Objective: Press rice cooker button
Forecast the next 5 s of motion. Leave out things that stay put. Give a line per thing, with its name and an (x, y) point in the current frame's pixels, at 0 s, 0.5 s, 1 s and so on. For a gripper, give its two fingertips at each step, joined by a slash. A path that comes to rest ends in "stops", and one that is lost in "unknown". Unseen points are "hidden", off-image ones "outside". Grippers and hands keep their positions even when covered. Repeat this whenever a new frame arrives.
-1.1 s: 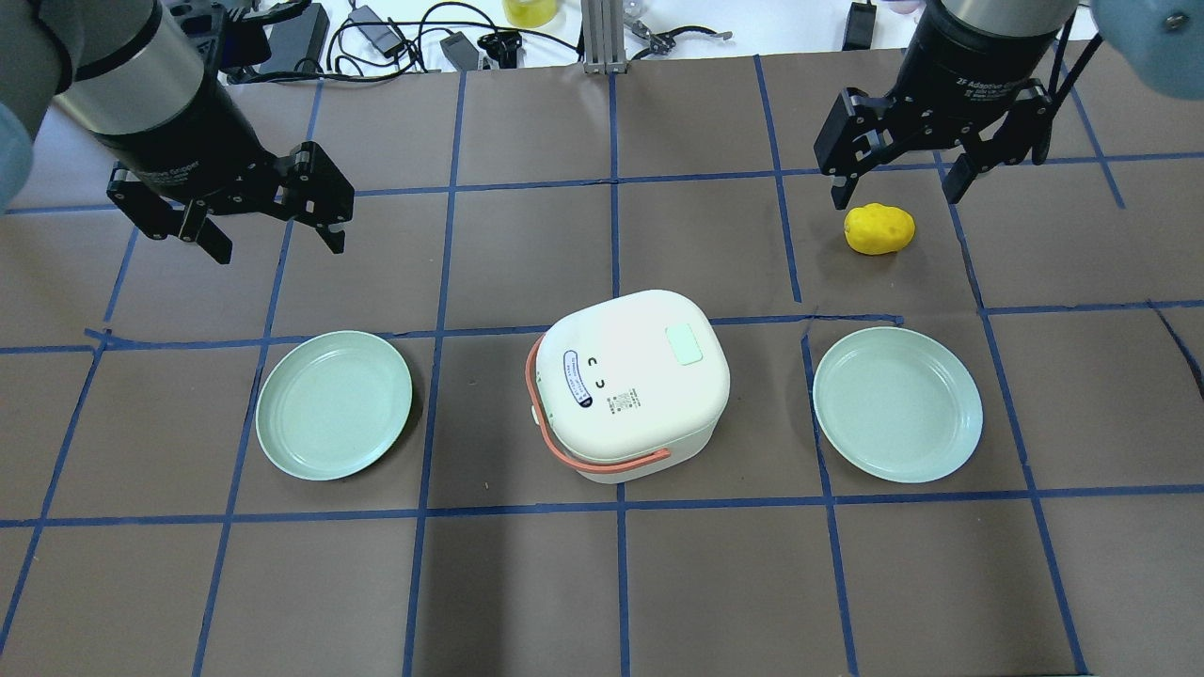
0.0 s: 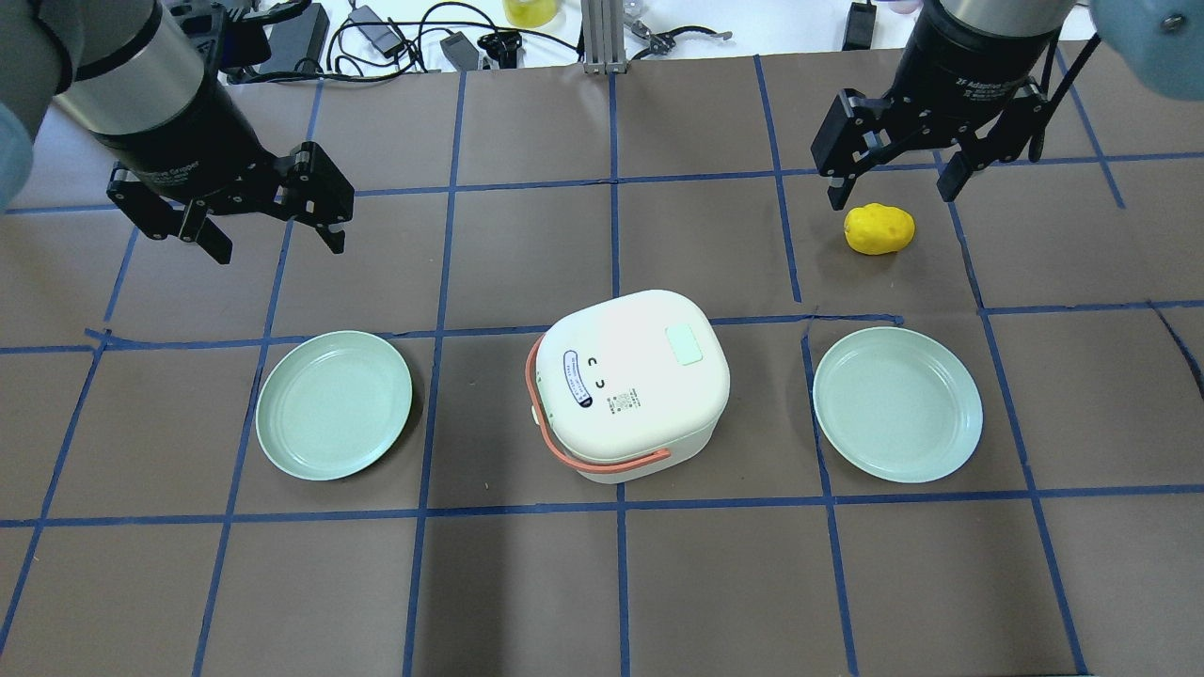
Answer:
robot's right gripper: (839, 201)/(941, 193) (841, 205)/(942, 195) (834, 215)/(896, 212) (758, 250)/(758, 250) (689, 306)/(689, 306) (688, 332)/(688, 332) (685, 345)/(685, 345) (685, 349)/(685, 349) (658, 262)/(672, 262) (722, 188)/(808, 191) (833, 151)/(934, 155)

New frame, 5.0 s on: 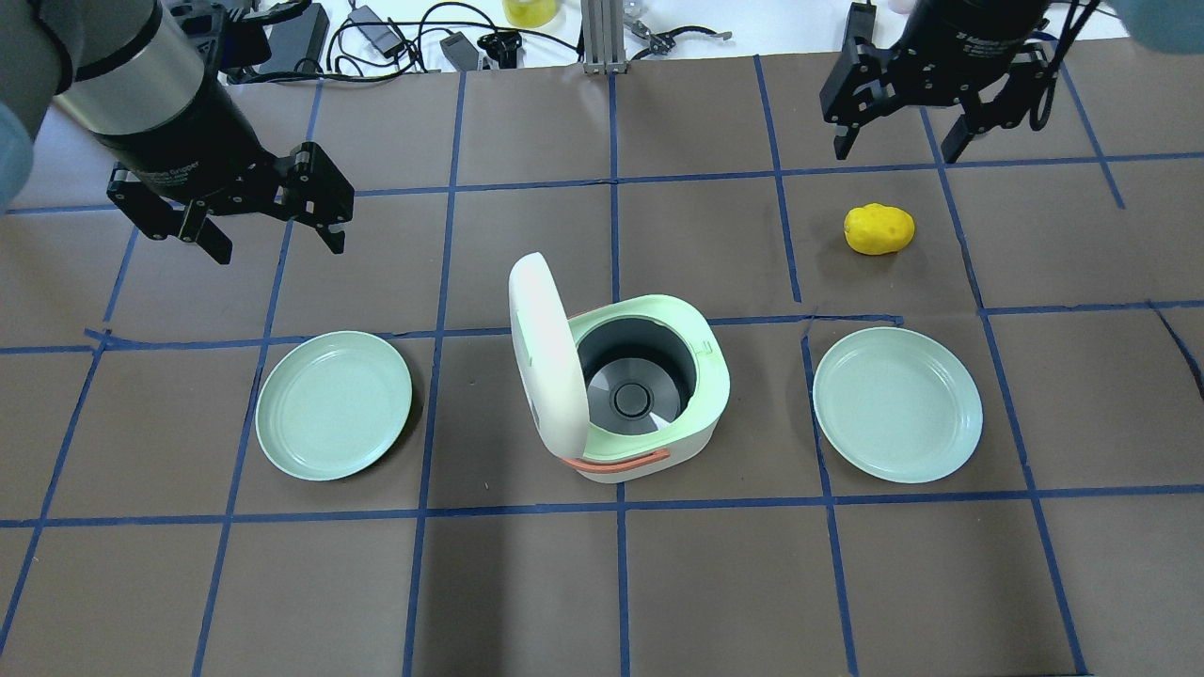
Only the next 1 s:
robot's right gripper: (842, 151)/(942, 154) (897, 151)/(1001, 152) (881, 156)/(986, 157)

